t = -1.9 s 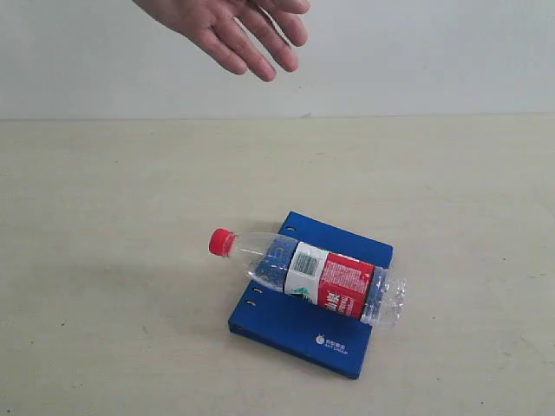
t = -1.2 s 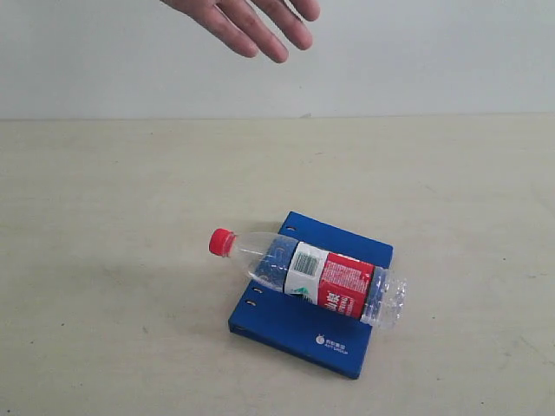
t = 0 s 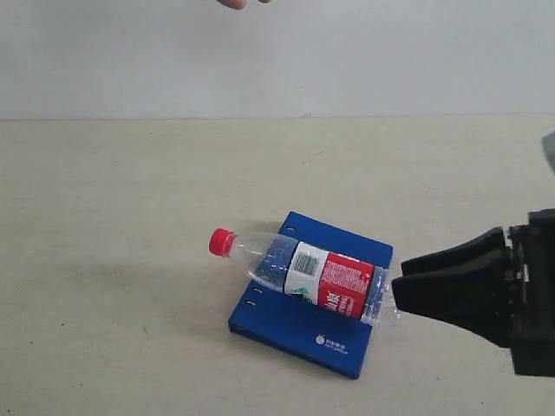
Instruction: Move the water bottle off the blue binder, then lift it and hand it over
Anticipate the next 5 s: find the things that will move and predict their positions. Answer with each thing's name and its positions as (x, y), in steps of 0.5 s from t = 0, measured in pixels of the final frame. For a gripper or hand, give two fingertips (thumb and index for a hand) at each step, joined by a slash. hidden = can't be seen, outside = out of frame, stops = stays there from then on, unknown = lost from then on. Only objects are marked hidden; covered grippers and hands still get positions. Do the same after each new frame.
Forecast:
clear water bottle with red label: (310, 275) (310, 275) (311, 275) (313, 276) (316, 277) (395, 202) (458, 185) (498, 179) (517, 178) (536, 195) (537, 200)
right gripper: (402, 266)/(393, 291) (296, 251)/(283, 271) (234, 241)/(219, 257) (237, 238)/(225, 254) (241, 234)/(231, 251) (344, 159)/(331, 175) (440, 117)/(421, 125) (504, 107)/(483, 109) (528, 103)/(507, 105) (545, 54)/(522, 57) outside
human hand: (282, 0)/(284, 0) outside outside outside (221, 0)/(227, 0) outside outside outside outside outside outside

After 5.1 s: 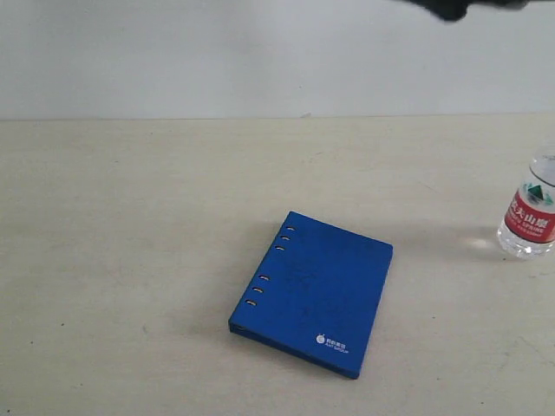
blue ring binder: (312, 294) (312, 294) (312, 294) (312, 294) (312, 294) (312, 294) (312, 294) (312, 294) (312, 294) (312, 294) (298, 293)
right gripper: outside (395, 319)/(390, 331) (392, 317)/(388, 330) (379, 291)/(374, 305) (369, 303)/(365, 318) (366, 287)/(361, 300) (347, 329)/(341, 342) (354, 302)/(350, 314) (334, 285)/(329, 296) (348, 281)/(343, 291) (328, 304)/(332, 315)
left gripper: outside outside outside outside (1, 315)/(3, 326) (72, 293)/(75, 308) (157, 304)/(157, 319) (207, 241)/(206, 254) (242, 234)/(241, 246) (256, 231)/(255, 243) (263, 227)/(261, 240)

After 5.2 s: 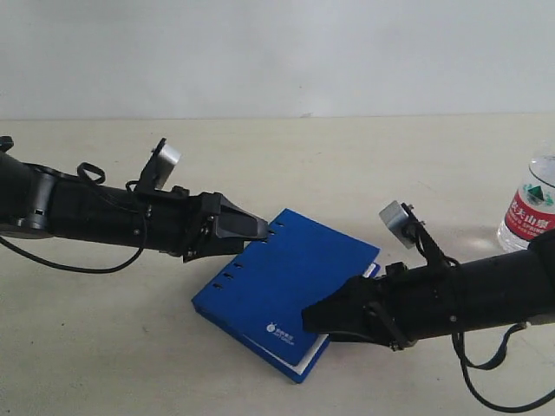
blue ring binder: (288, 293) (286, 292) (284, 291) (284, 288) (279, 285) (266, 309) (265, 309) (274, 289) (280, 294) (289, 298) (292, 291)
right gripper: (304, 318)/(314, 330) (297, 311)/(312, 325) (294, 301)/(312, 316) (304, 288)/(319, 300) (309, 296)/(320, 306) (297, 316)/(310, 325) (296, 319)/(309, 327) (299, 301)/(312, 310) (311, 305)/(323, 314) (331, 309)/(343, 317) (331, 305)/(343, 313)
left gripper: (267, 225)/(265, 237) (270, 224)/(267, 237) (271, 225)/(269, 238) (271, 228)/(269, 241) (263, 225)/(261, 238) (230, 222)/(227, 235) (224, 251)/(219, 264) (232, 248)/(225, 263) (249, 237)/(240, 250) (269, 250)/(258, 259) (282, 251)/(271, 260)

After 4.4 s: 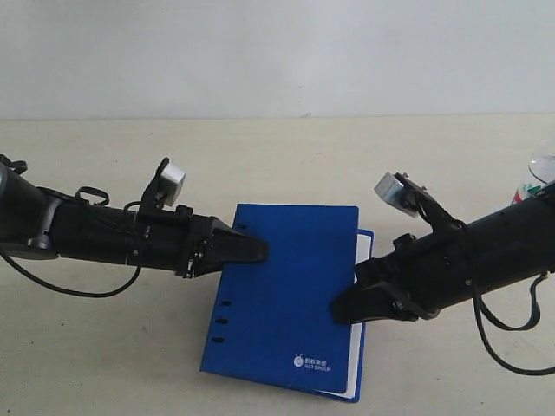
blue ring binder: (289, 299) (291, 292) (294, 285) (287, 273) (236, 232) (174, 177) (174, 138) (175, 98) (186, 64) (214, 41) (242, 18)
right gripper: (331, 309)/(343, 317) (331, 306)/(343, 314) (331, 303)/(343, 310) (336, 310)/(347, 320) (373, 335)/(384, 353) (460, 265)/(471, 286) (493, 262)/(503, 283) (525, 260)/(535, 281) (545, 260)/(553, 280) (546, 263)/(553, 283) (546, 266)/(553, 285)
left gripper: (266, 250)/(256, 259) (279, 251)/(268, 260) (292, 252)/(281, 260) (295, 248)/(283, 256) (251, 218)/(240, 226) (197, 168)/(186, 176) (193, 124)/(181, 131) (189, 80)/(175, 86) (175, 67)/(160, 74) (145, 99)/(132, 111) (115, 131)/(103, 149)

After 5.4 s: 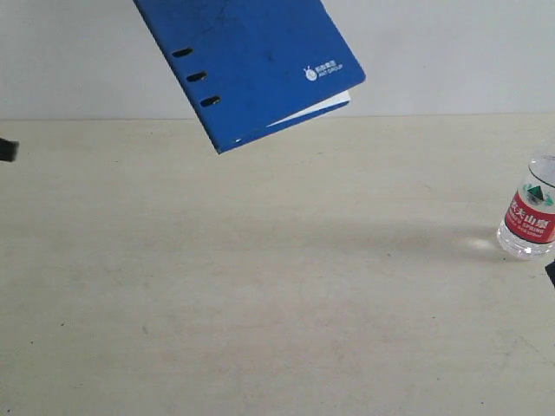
blue ring binder: (243, 42) (212, 56) (219, 72) (241, 75) (264, 78) (225, 100) (212, 100) (215, 94) (218, 89) (221, 85) (231, 71)
right gripper: (546, 267)/(553, 286) (542, 263)/(553, 285) (536, 262)/(549, 286) (531, 261)/(543, 286) (525, 261)/(538, 285) (522, 262)/(534, 287) (518, 268)/(530, 292) (519, 281)/(532, 307) (527, 200)/(539, 235) (534, 120)/(545, 163) outside
human hand: outside outside outside outside outside (223, 8)/(227, 26) (216, 3)/(221, 24) (216, 32)/(227, 28) (224, 25)/(232, 23) (232, 17)/(237, 18) outside

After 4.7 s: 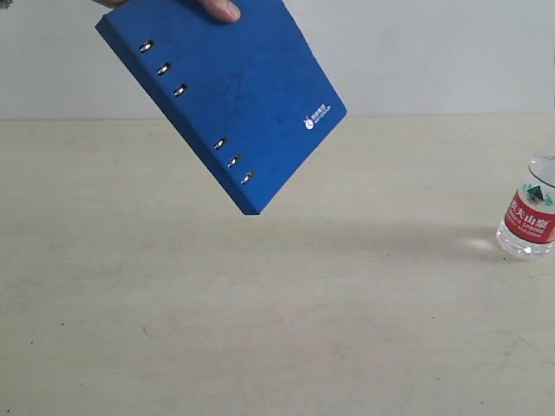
blue ring binder: (224, 84) (234, 64) (244, 44) (232, 29) (212, 16) (198, 15) (211, 23) (233, 34) (227, 48) (212, 63) (201, 74)
human hand: (237, 16)/(240, 17) outside outside outside outside outside outside outside outside outside (206, 0)/(213, 3)

